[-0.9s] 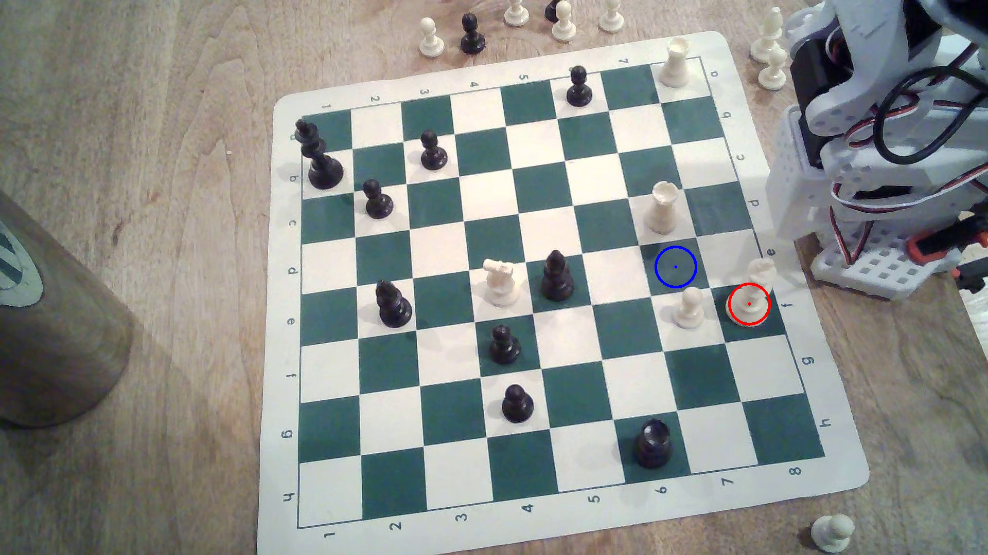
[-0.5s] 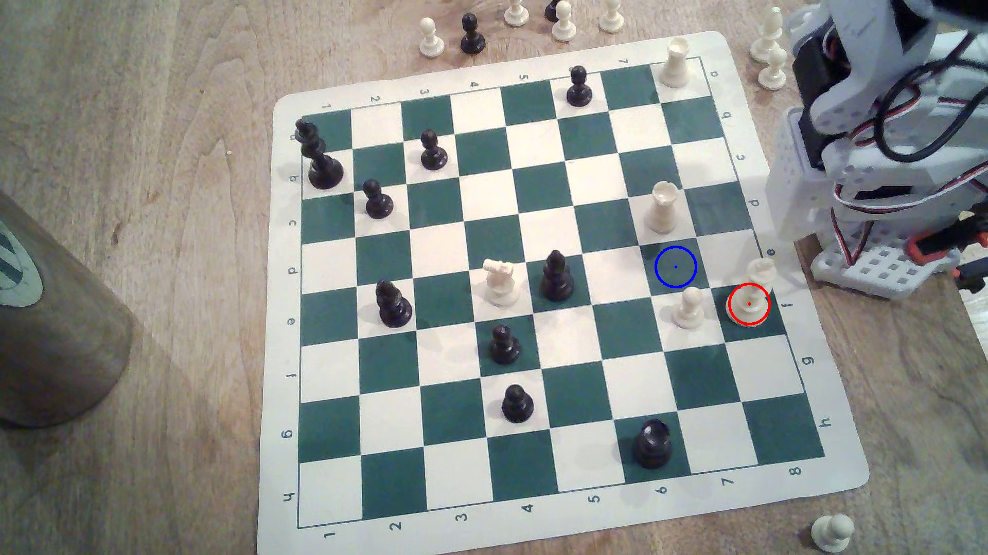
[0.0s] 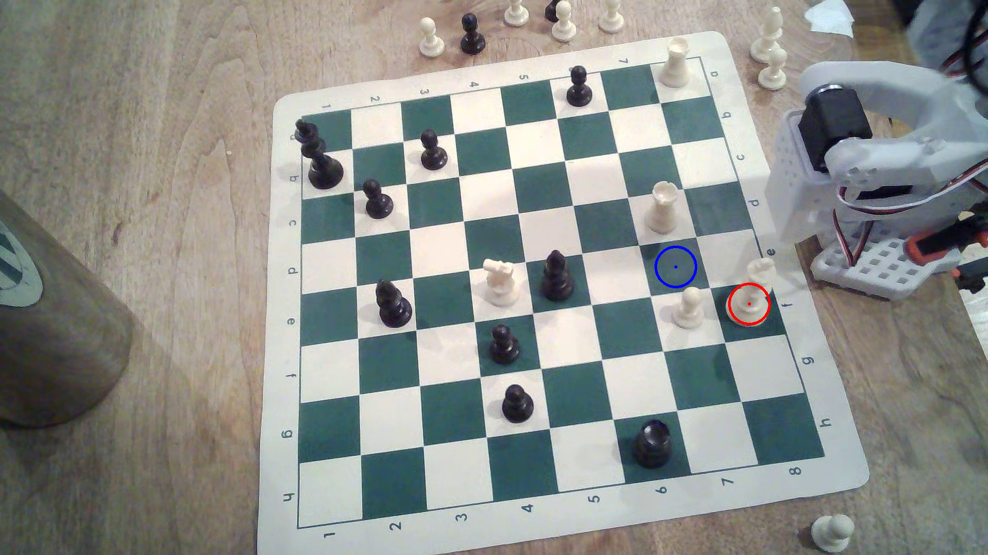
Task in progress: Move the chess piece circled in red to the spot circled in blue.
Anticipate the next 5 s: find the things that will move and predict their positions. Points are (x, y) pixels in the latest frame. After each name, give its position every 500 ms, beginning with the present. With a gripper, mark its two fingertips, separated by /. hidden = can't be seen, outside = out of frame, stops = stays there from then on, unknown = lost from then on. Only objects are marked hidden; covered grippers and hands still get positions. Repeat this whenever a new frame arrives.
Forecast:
white chess king: (753, 291) (753, 291) (753, 291) (753, 291) (753, 291) (753, 291) (753, 291) (753, 291) (754, 284) (755, 275) (748, 264)
gripper: outside outside (763, 279)/(763, 278) (796, 318)/(787, 309) (798, 328)/(781, 312) (798, 340)/(781, 324) (793, 347)/(761, 316) (794, 351)/(762, 321) (788, 360)/(758, 332) (792, 361)/(781, 352) (803, 343)/(792, 333)

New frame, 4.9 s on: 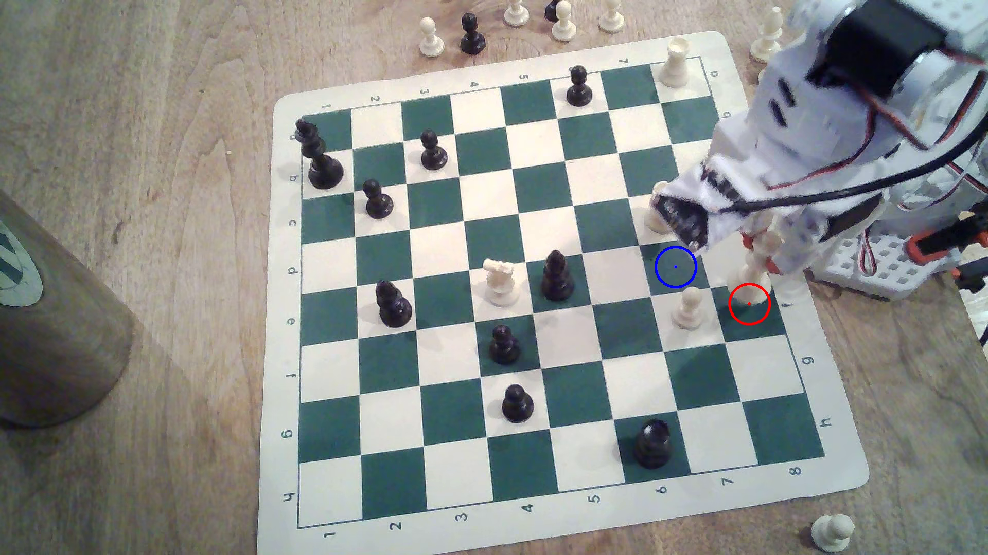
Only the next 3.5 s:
white chess king: (756, 268) (716, 248) (693, 245) (677, 246) stops
gripper: (801, 348)/(790, 338) (760, 333)/(750, 322) (702, 311)/(694, 301) (706, 320)/(699, 310) (697, 321)/(691, 311) (696, 319)/(690, 309) (695, 321)/(688, 311) (691, 323)/(679, 303)

